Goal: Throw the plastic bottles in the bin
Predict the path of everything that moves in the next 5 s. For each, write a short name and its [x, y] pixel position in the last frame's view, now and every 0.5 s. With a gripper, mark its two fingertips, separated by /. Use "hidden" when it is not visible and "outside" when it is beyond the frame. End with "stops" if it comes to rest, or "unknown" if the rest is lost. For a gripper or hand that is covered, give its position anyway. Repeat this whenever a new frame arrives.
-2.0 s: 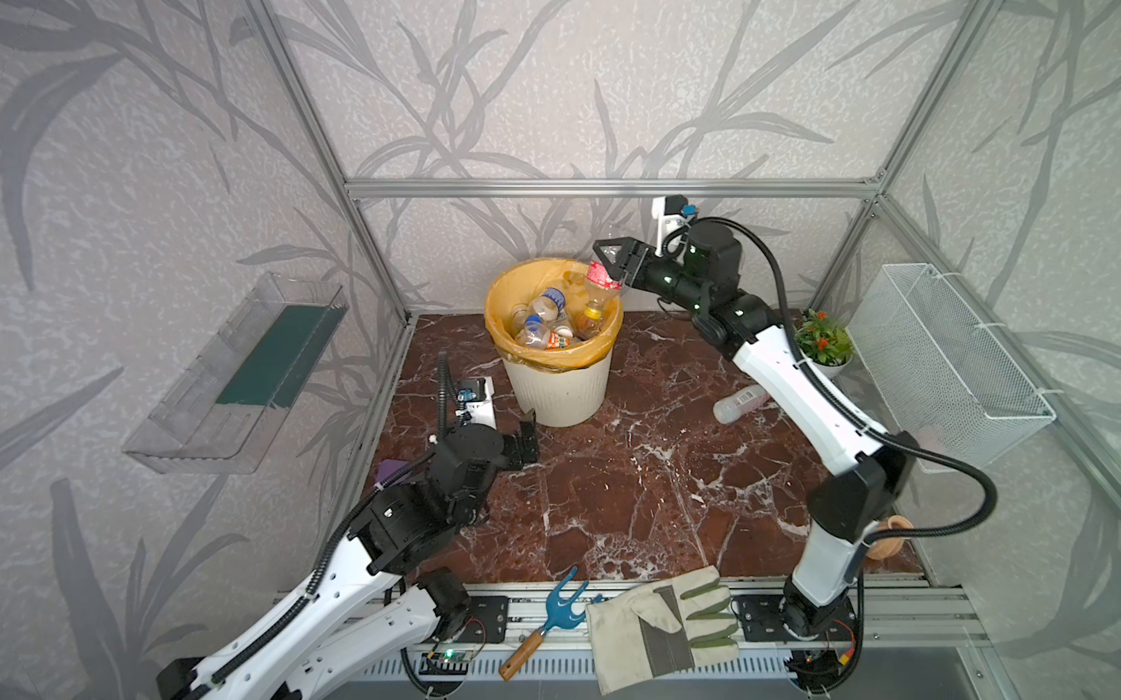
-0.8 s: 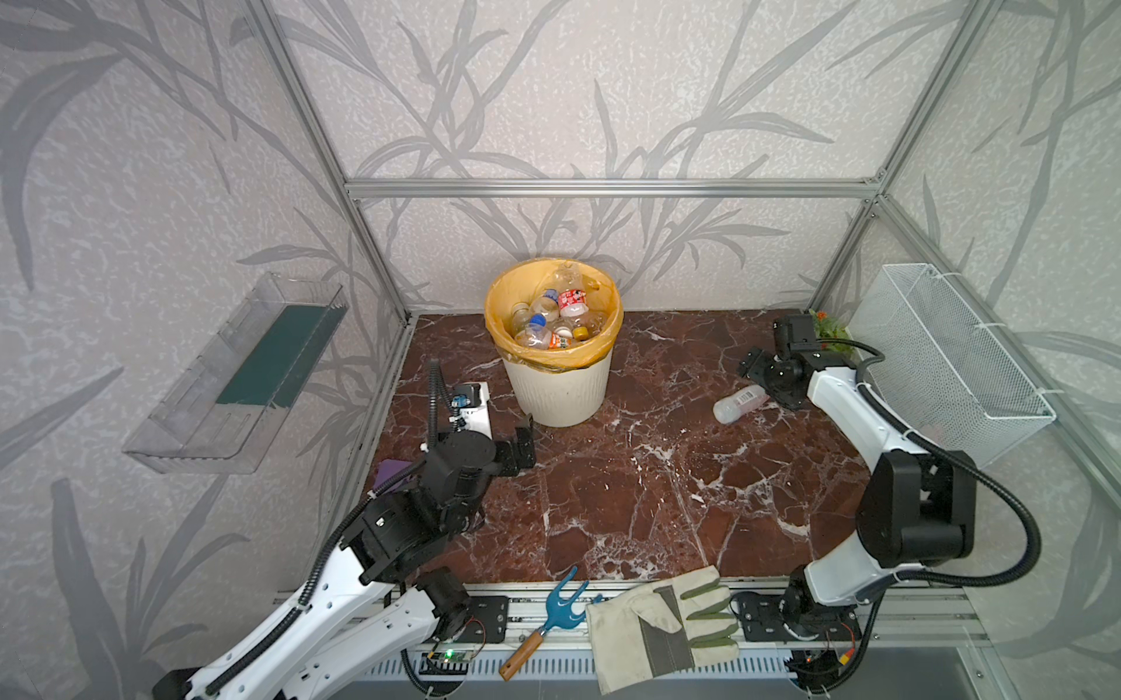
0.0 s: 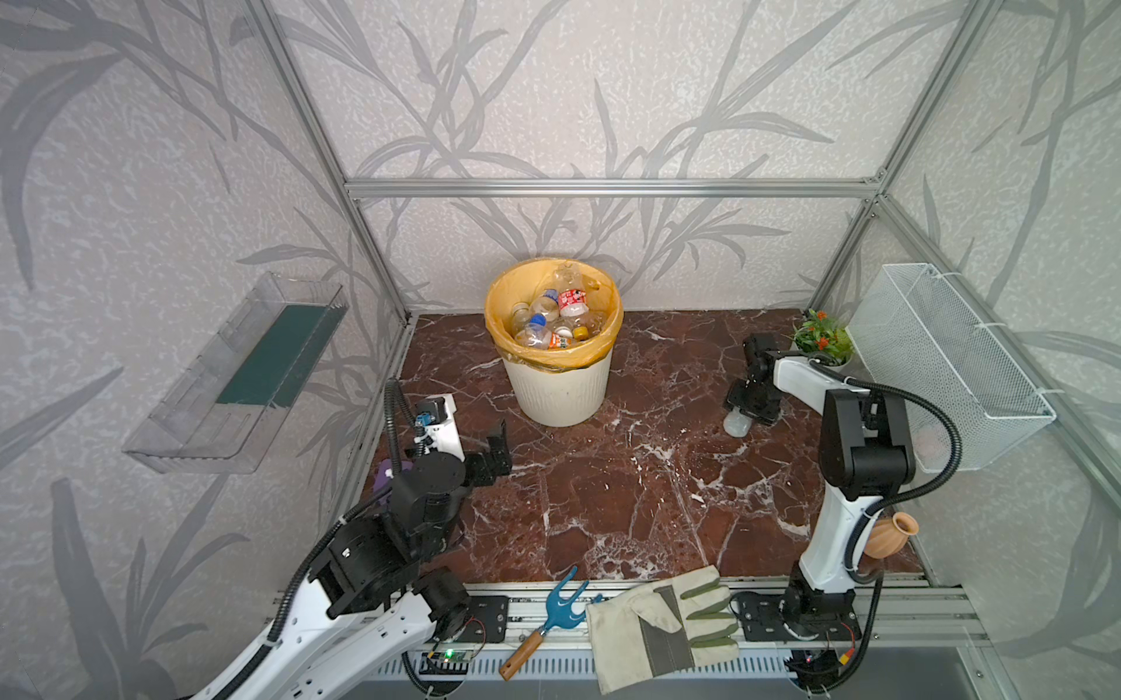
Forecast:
clear bottle with red label and yellow cap: [573, 303] [573, 303] [583, 305] [593, 307] [600, 308] stops
white bottle with red cap: [744, 408] [758, 376] [678, 335] [598, 293] [539, 280] [510, 309] [504, 318] stops
cream bin with yellow liner: [555, 341] [555, 341] [566, 345] [577, 348] [584, 350] stops
robot's left gripper: [450, 425]/[505, 421] [444, 428]/[500, 422] [442, 430]/[497, 421] [453, 430]/[508, 422] [448, 432]/[502, 423] [444, 428]/[499, 417] [433, 368]/[478, 349] [457, 335]/[496, 336] [464, 333]/[492, 311] [488, 352]/[497, 319] [492, 335]/[495, 302]
robot's right gripper: [730, 408]/[755, 419] [741, 390]/[759, 399] [670, 310]/[687, 313] [540, 285]/[570, 288] [588, 260]/[622, 267] [585, 280]/[623, 277] [695, 307]/[736, 308] [726, 356]/[762, 368] [729, 359]/[764, 372] [734, 359]/[770, 374] [739, 363]/[774, 379]

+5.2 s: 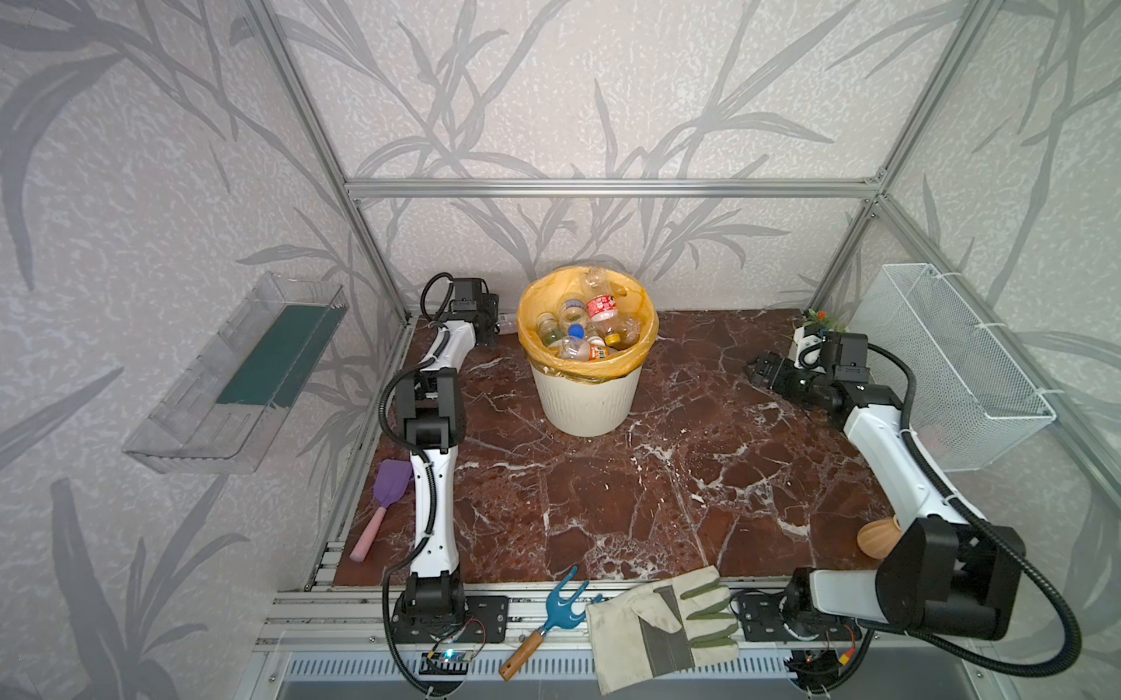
white bottle with red cap: [497, 324] [496, 324] [494, 329] [489, 340] [467, 294] [482, 247] [529, 252] [549, 284] [545, 293] stops
robot's left gripper: [492, 332]/[493, 300] [495, 335]/[495, 308] [491, 333]/[490, 319] [485, 346]/[484, 332] [442, 292]/[444, 275] [419, 239]/[433, 220] [532, 217]/[563, 214] [535, 244]/[585, 258] [496, 228]/[558, 237] [460, 288]/[525, 290] [418, 394]/[476, 385]
robot's right gripper: [744, 365]/[779, 383] [750, 369]/[784, 388] [755, 374]/[788, 396] [757, 370]/[790, 392] [764, 370]/[799, 390] [767, 374]/[802, 393] [768, 378]/[804, 395] [770, 380]/[807, 396] [769, 382]/[806, 399] [767, 386]/[804, 396] [768, 416]/[812, 420]

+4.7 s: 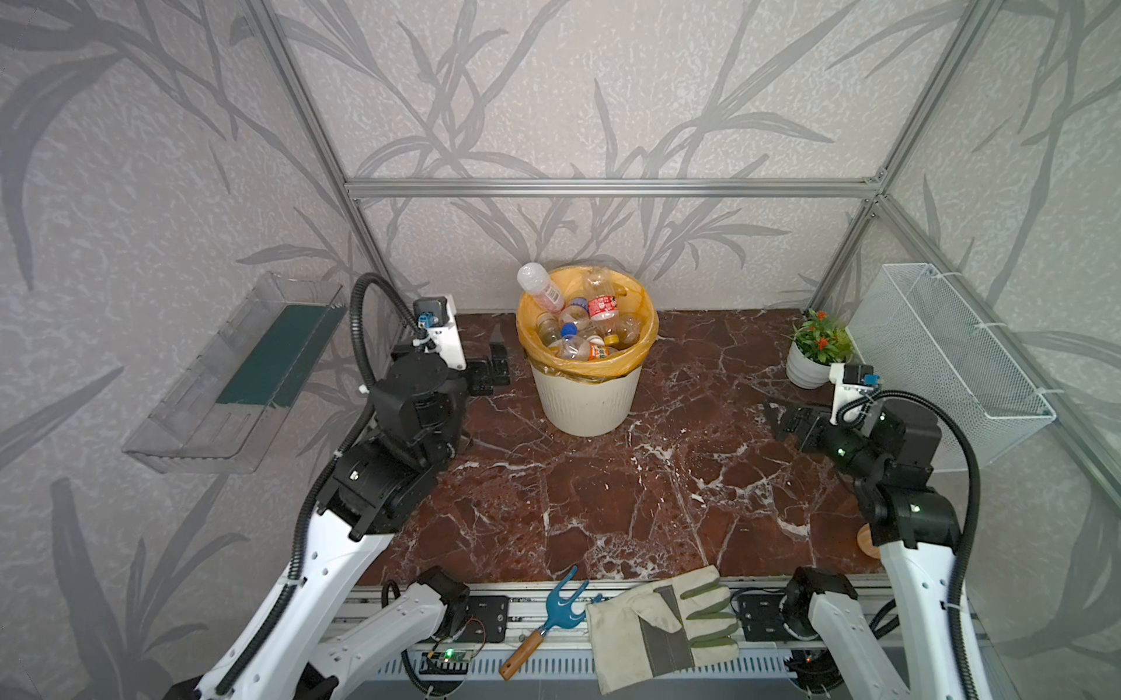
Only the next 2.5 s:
robot's left gripper: [434, 329]/[499, 328] [414, 423]/[466, 411] [405, 434]/[451, 414] [426, 422]/[469, 410] stops
robot's right gripper: [765, 399]/[805, 404] [769, 422]/[812, 430] [732, 424]/[776, 421] [720, 419]/[761, 415] [722, 405]/[764, 403] [715, 407]/[756, 401]

